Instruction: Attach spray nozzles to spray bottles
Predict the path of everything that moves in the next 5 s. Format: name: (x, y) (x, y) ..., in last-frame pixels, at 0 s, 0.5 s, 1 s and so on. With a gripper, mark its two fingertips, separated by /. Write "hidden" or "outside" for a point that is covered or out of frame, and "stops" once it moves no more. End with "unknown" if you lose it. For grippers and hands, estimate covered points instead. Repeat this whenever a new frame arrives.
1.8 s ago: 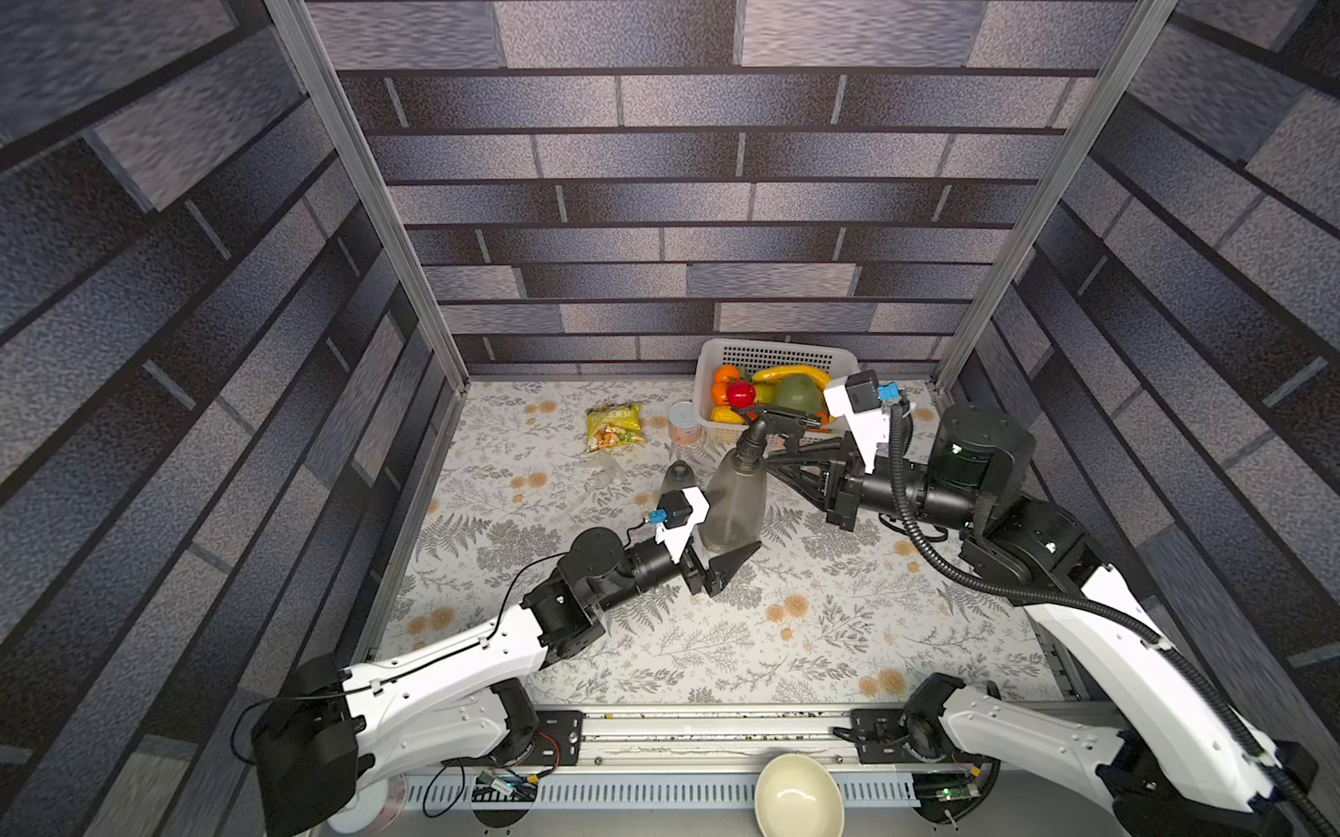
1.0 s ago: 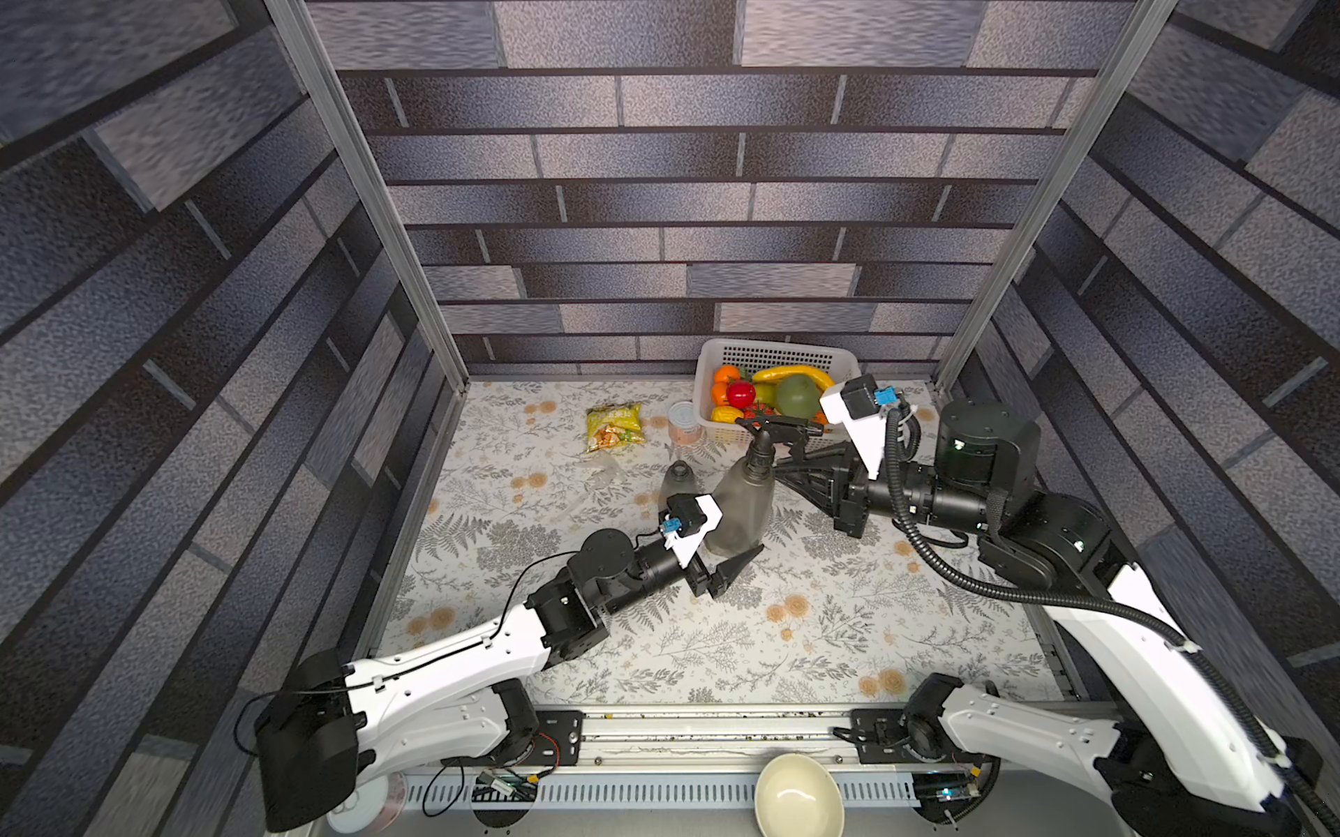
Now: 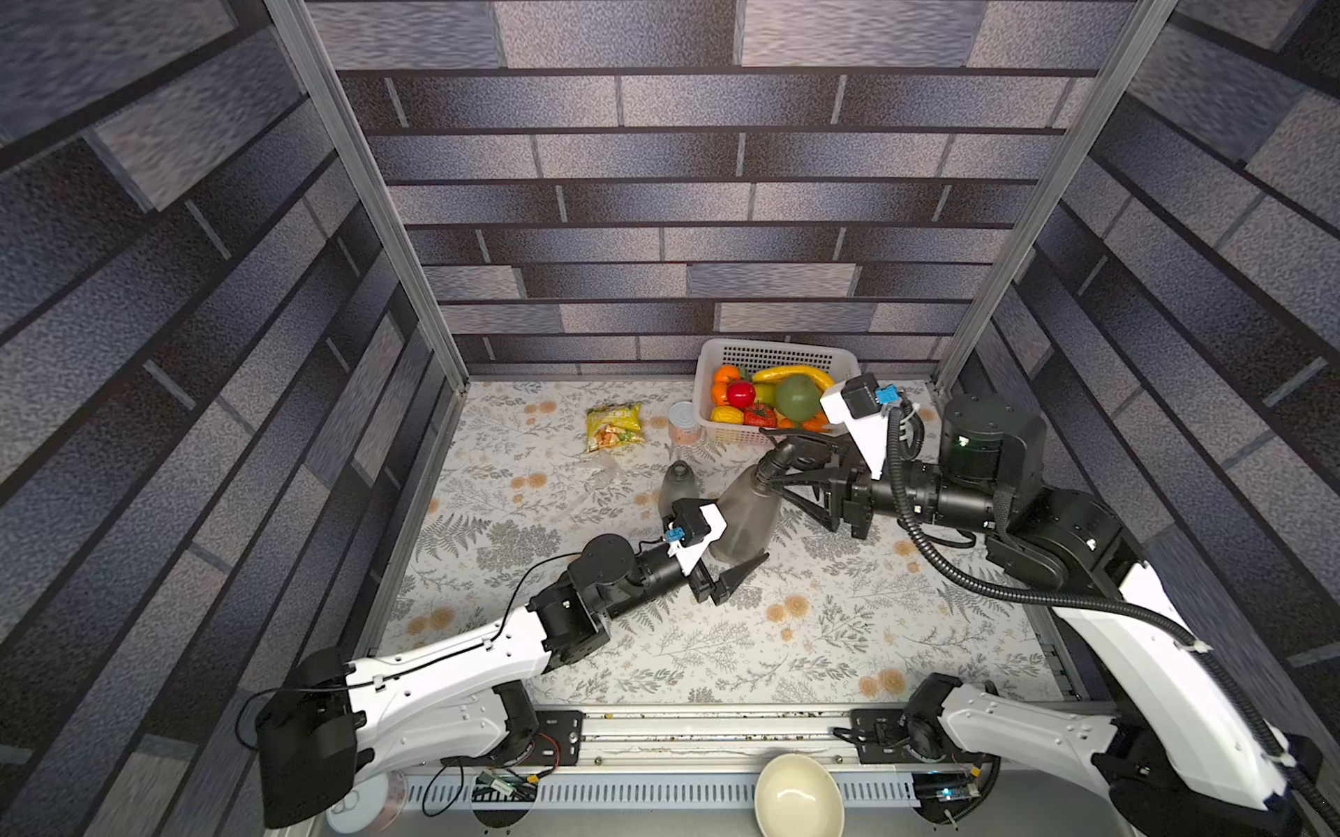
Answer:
translucent gray spray bottle: (745, 515) (749, 518) (748, 521) (746, 516) (735, 501) (732, 493) (735, 494) (734, 492) stops
black spray nozzle: (785, 448) (790, 453) (788, 456) (784, 453) (773, 440) (771, 430) (775, 427) (770, 429) (762, 429) (760, 422) (755, 415)
robot's left gripper: (735, 502)/(766, 555) (738, 505)/(769, 559) (736, 509)/(767, 562) (731, 511)/(762, 561) (720, 486)/(761, 524) (717, 479)/(762, 512) stops
robot's right gripper: (770, 483)/(784, 459) (772, 457)/(777, 447) (765, 459)/(770, 449) (761, 460)/(767, 452) (742, 428)/(755, 425) (751, 409)/(770, 410) (747, 402)/(775, 403) (738, 411)/(773, 408) (724, 422)/(766, 413) (722, 410)/(770, 395) (736, 419)/(783, 398)

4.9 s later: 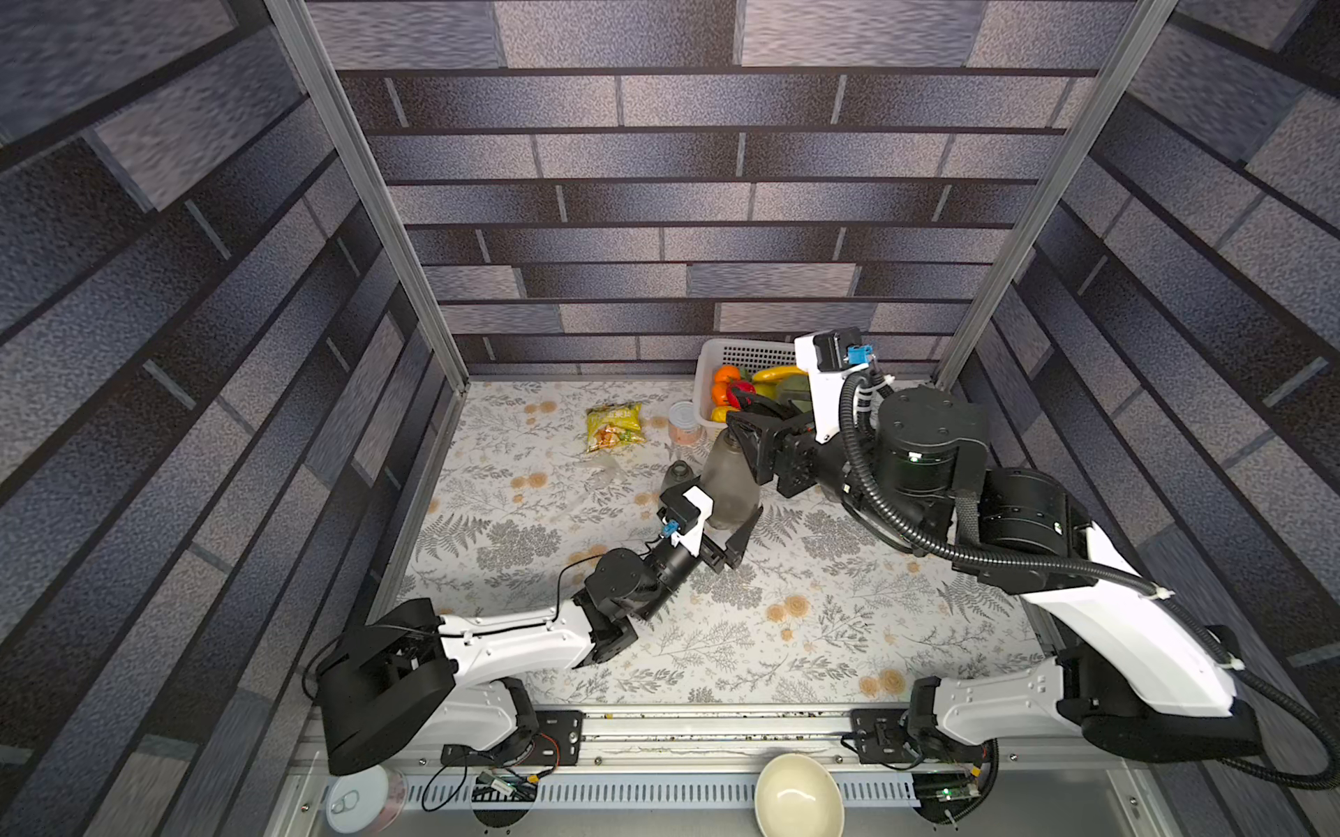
translucent gray spray bottle: (727, 483) (729, 490) (732, 497) (733, 498) (736, 500) stops
robot's left gripper: (715, 472)/(760, 508) (715, 471)/(759, 508) (724, 480)/(767, 520) (724, 480)/(766, 521) (721, 479)/(761, 525) (729, 494)/(764, 546) (731, 498)/(765, 550) (729, 499)/(763, 550) (735, 501)/(767, 554) (737, 499)/(769, 551) (726, 487)/(763, 530)
robot's right gripper: (728, 416)/(777, 396) (747, 439)/(780, 413) (727, 432)/(747, 418) (744, 436)/(767, 421) (789, 434)/(808, 421) (753, 459)/(777, 420) (748, 443)/(765, 422) stops

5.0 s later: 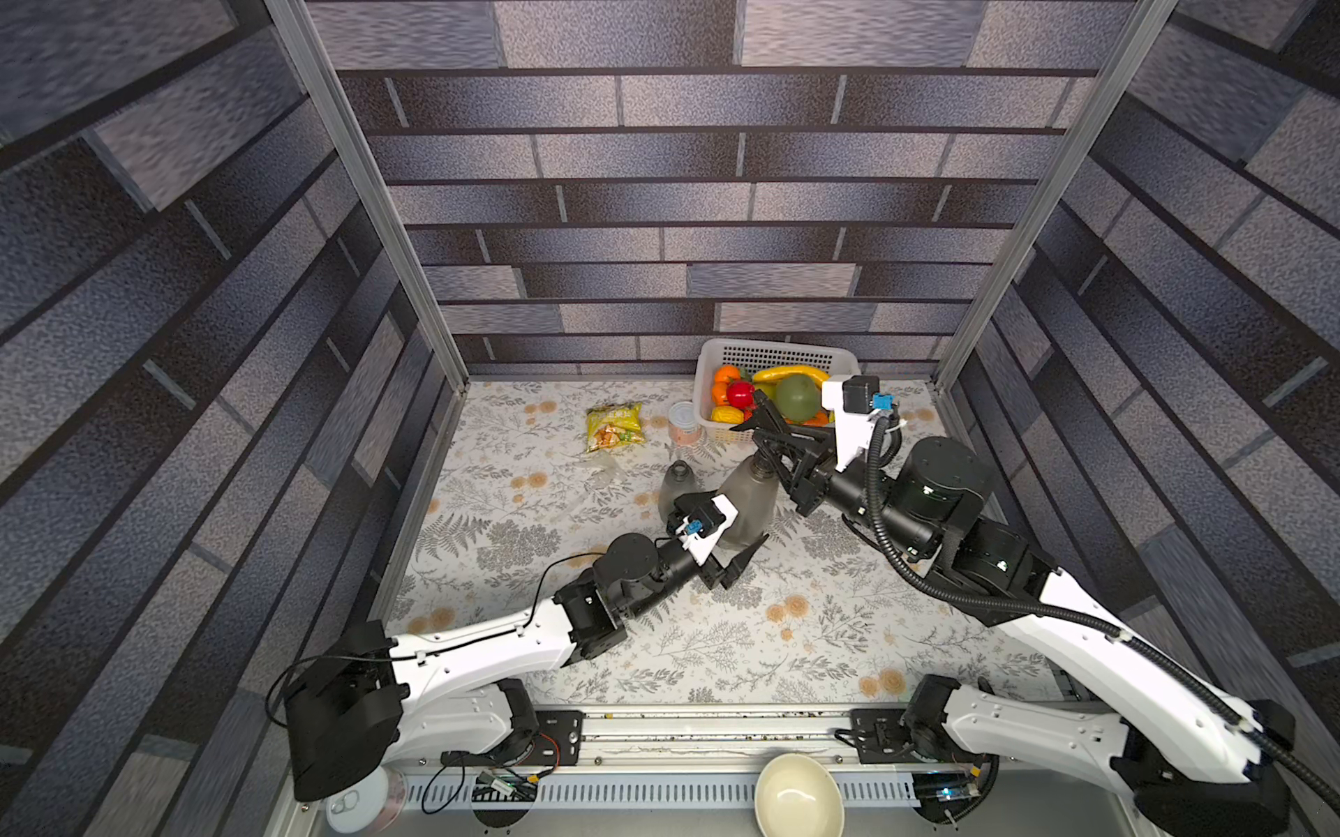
translucent gray spray bottle: (743, 504) (730, 494) (726, 495) (727, 494) (724, 490) (722, 479) (718, 475) (718, 477) (724, 486) (730, 494) (735, 492)
black spray nozzle: (764, 425) (755, 414) (747, 414) (748, 411) (752, 406) (745, 398) (738, 392) (735, 392) (741, 400) stops
robot's left gripper: (726, 487)/(763, 530) (715, 462)/(759, 498) (713, 492)/(753, 533) (710, 492)/(751, 531) (705, 484)/(748, 520) (706, 475)/(750, 510) (700, 464)/(746, 497) (706, 473)/(750, 509) (716, 482)/(755, 525) stops
robot's right gripper: (752, 437)/(761, 431) (736, 419)/(749, 416) (734, 435)/(747, 428) (737, 425)/(751, 420) (734, 416)/(756, 414) (729, 435)/(766, 425) (722, 455)/(766, 435) (770, 474)/(800, 447) (756, 480)/(772, 447) (749, 457)/(760, 429) (746, 449)/(753, 432)

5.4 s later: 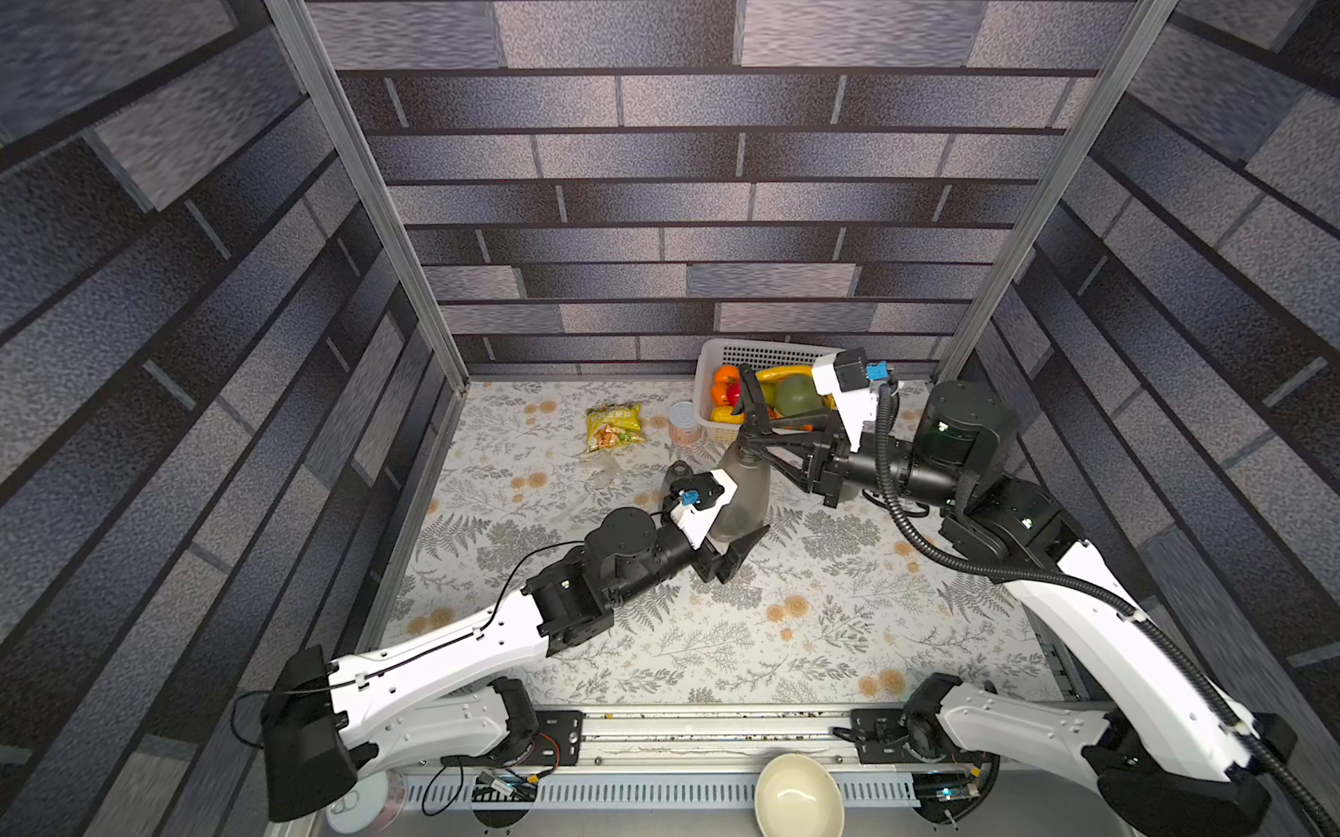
robot's left gripper: (728, 483)/(767, 528) (731, 486)/(769, 530) (730, 478)/(770, 519) (725, 469)/(769, 506) (716, 465)/(761, 498) (713, 460)/(760, 490) (713, 463)/(761, 494) (719, 463)/(765, 497) (718, 462)/(763, 499) (703, 467)/(746, 507) (716, 490)/(752, 538)
robot's right gripper: (749, 444)/(756, 430) (755, 450)/(764, 436) (752, 441)/(765, 428) (741, 428)/(760, 420) (735, 418)/(755, 413) (738, 411)/(757, 408) (743, 417)/(765, 413) (739, 426)/(771, 420) (738, 446)/(773, 433) (778, 472)/(808, 448) (780, 464)/(813, 408)

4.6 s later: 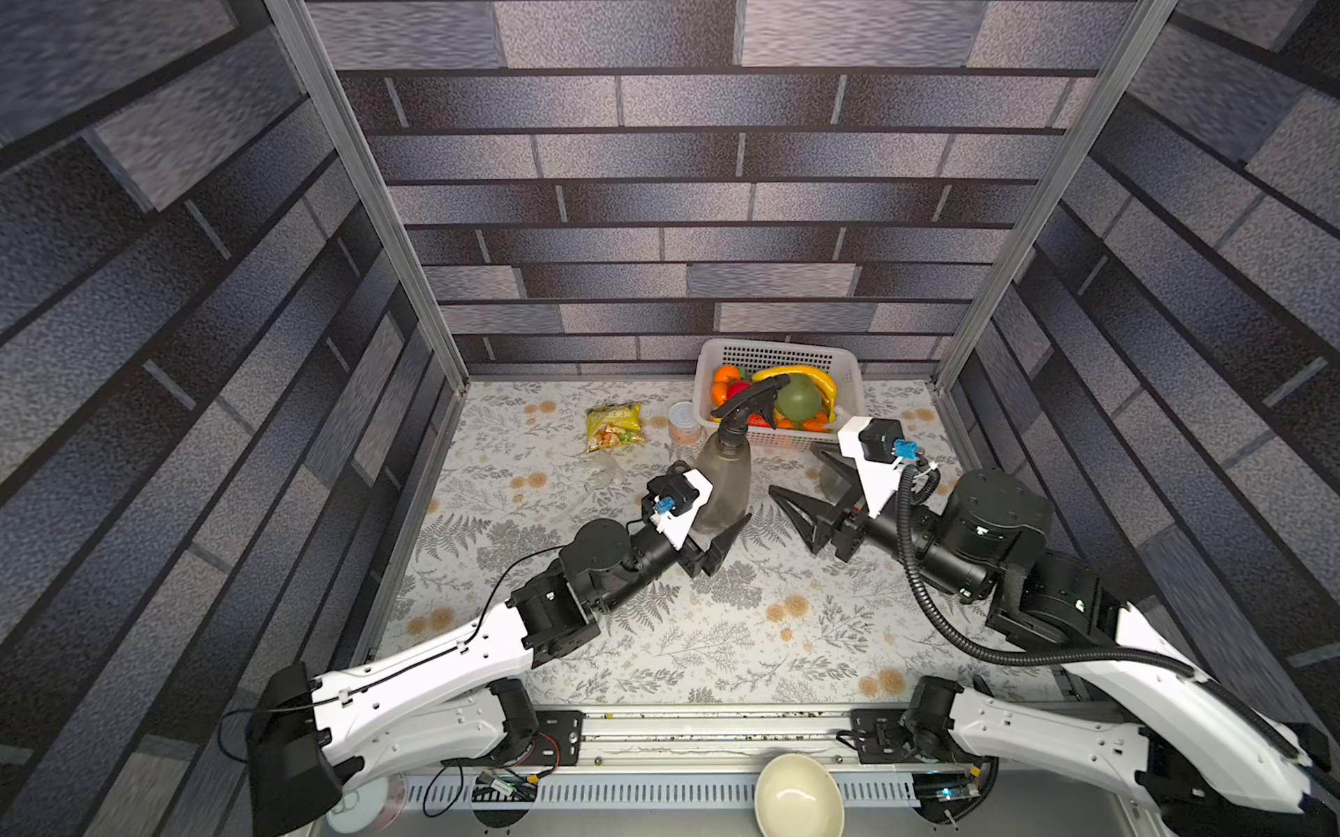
black spray nozzle: (750, 404) (759, 420) (765, 431) (767, 433) (769, 433) (772, 426) (766, 416) (764, 416) (761, 416) (753, 412) (741, 413)
robot's left gripper: (706, 472)/(748, 515) (718, 492)/(753, 541) (724, 497)/(757, 546) (728, 496)/(760, 545) (732, 496)/(765, 544) (728, 492)/(765, 533) (723, 477)/(765, 513) (720, 467)/(766, 499) (722, 472)/(767, 508) (715, 464)/(759, 502) (703, 464)/(745, 503)
robot's right gripper: (772, 486)/(811, 446) (765, 470)/(790, 413) (745, 474)/(755, 432) (747, 461)/(753, 440) (747, 459)/(753, 443) (747, 449)/(759, 438) (734, 431)/(753, 426) (740, 412)/(761, 411) (731, 424)/(766, 417) (729, 453)/(778, 433) (765, 481)/(793, 458)

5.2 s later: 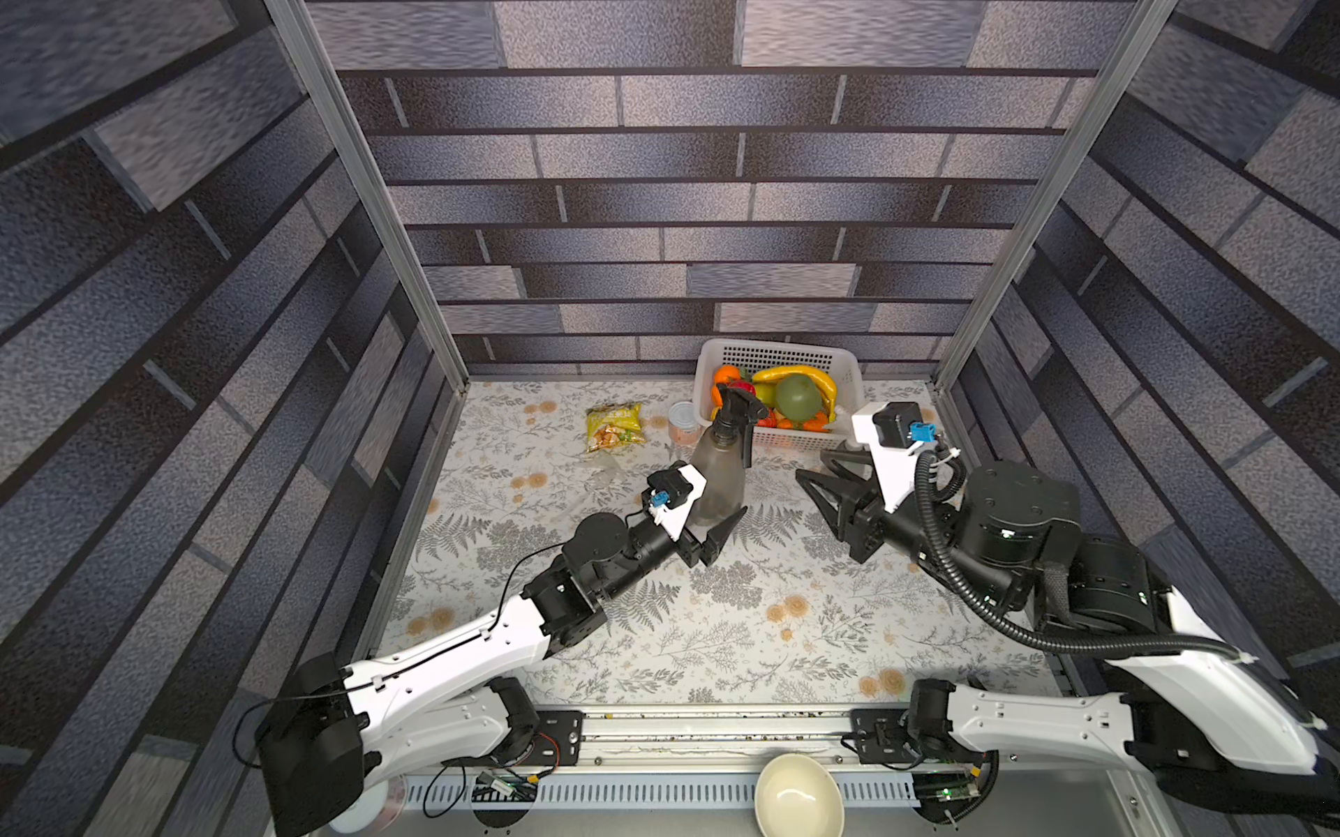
translucent gray spray bottle: (714, 479) (727, 492) (740, 505) (748, 510) (748, 501) (742, 494) (738, 498) (737, 506) (731, 510) stops
black spray nozzle: (737, 414) (748, 427) (760, 440) (765, 446) (758, 438) (745, 426) (739, 425) (736, 432) (729, 436) stops
robot's left gripper: (705, 467)/(744, 508) (729, 489)/(759, 538) (743, 505)/(771, 558) (745, 503)/(775, 556) (747, 495)/(781, 543) (740, 483)/(778, 526) (737, 487)/(776, 531) (730, 484)/(769, 528) (714, 480)/(752, 523) (721, 504)/(753, 551) (724, 508)/(755, 557)
robot's right gripper: (797, 470)/(819, 453) (777, 466)/(792, 443) (761, 461)/(773, 441) (759, 457)/(768, 441) (753, 450)/(766, 438) (745, 430)/(765, 422) (739, 438)/(766, 429) (729, 458)/(767, 441) (761, 496)/(801, 462) (742, 486)/(762, 440) (727, 481)/(735, 450)

